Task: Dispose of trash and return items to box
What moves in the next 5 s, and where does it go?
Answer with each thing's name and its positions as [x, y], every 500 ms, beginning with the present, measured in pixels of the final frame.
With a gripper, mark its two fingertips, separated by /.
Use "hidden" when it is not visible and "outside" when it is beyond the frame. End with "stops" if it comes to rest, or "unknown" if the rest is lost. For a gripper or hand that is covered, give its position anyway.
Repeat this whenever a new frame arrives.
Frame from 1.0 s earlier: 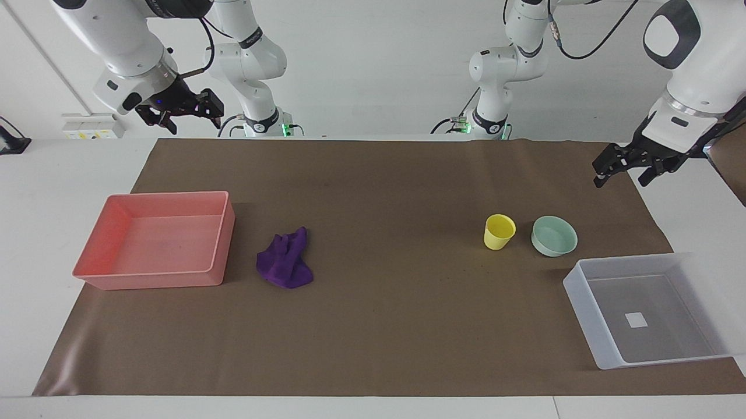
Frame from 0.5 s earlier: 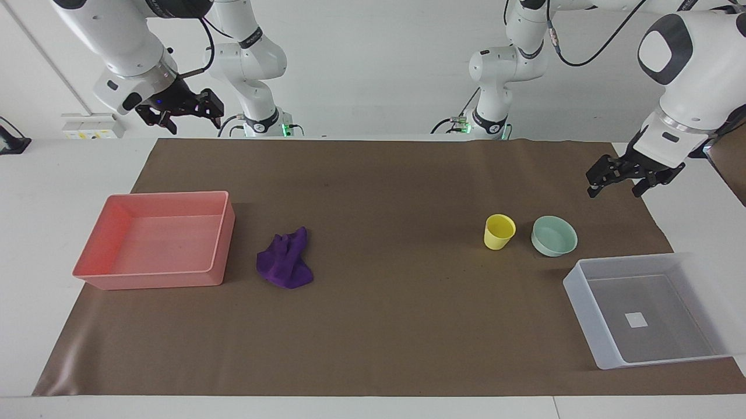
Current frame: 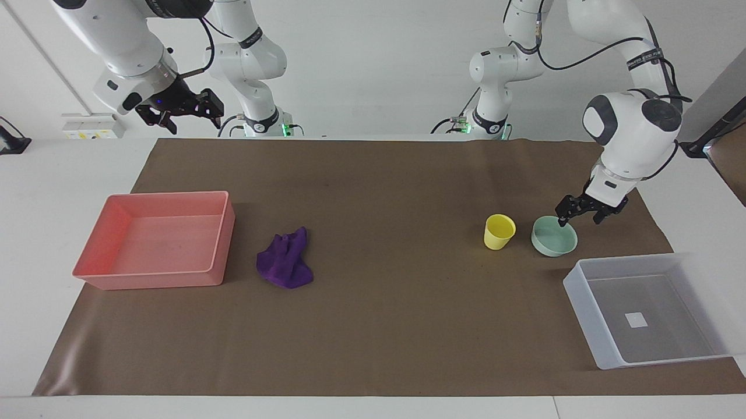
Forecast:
mint green bowl: [554, 236] [554, 236] [566, 239] [617, 250] [632, 316] [635, 324] stops
yellow cup: [499, 232] [499, 232] [499, 232] [499, 232] [499, 232] [499, 232] [499, 232] [503, 232] [543, 232] [624, 271] [659, 312]
purple cloth: [284, 260] [284, 260] [284, 260] [284, 260] [284, 260] [285, 261] [286, 260] [254, 232] [200, 215] [169, 221] [171, 233]
robot's left gripper: [563, 226]/[595, 223] [556, 242]/[574, 240] [578, 236]/[579, 236] [653, 253]/[654, 253] [650, 321]/[658, 318] [624, 251]/[656, 242] [510, 227]/[538, 221] [512, 232]/[518, 231] [538, 223]/[538, 223] [672, 263]/[673, 263] [669, 308]/[670, 308]
robot's right gripper: [177, 131]/[217, 126] [178, 133]/[218, 128] [199, 161]/[240, 156] [249, 208]/[287, 203] [274, 248]/[307, 243] [281, 261]/[302, 258] [287, 258]/[290, 257] [257, 226]/[261, 226] [188, 206]/[192, 206] [157, 215]/[161, 215] [162, 225]/[170, 225]

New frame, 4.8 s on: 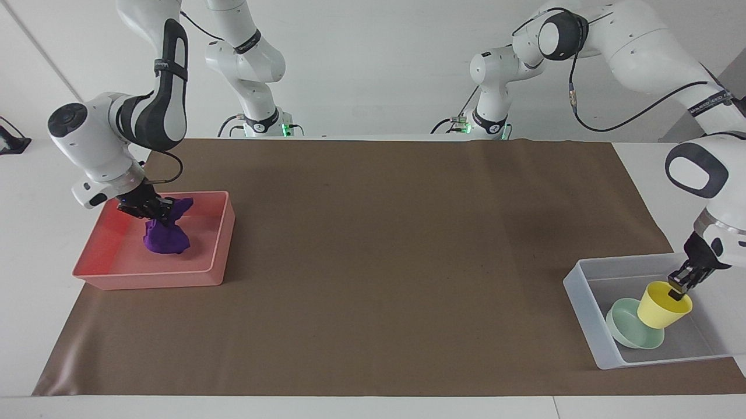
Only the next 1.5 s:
yellow cup: [663, 305] [653, 322] stops
purple cloth: [167, 229] [178, 238] stops
robot's left gripper: [677, 297]/[678, 296] [668, 313]/[674, 310] [645, 297]/[673, 285] [598, 183]/[633, 177]
robot's right gripper: [162, 223]/[166, 223] [154, 224]/[178, 223] [167, 209]/[202, 207] [173, 174]/[211, 173]

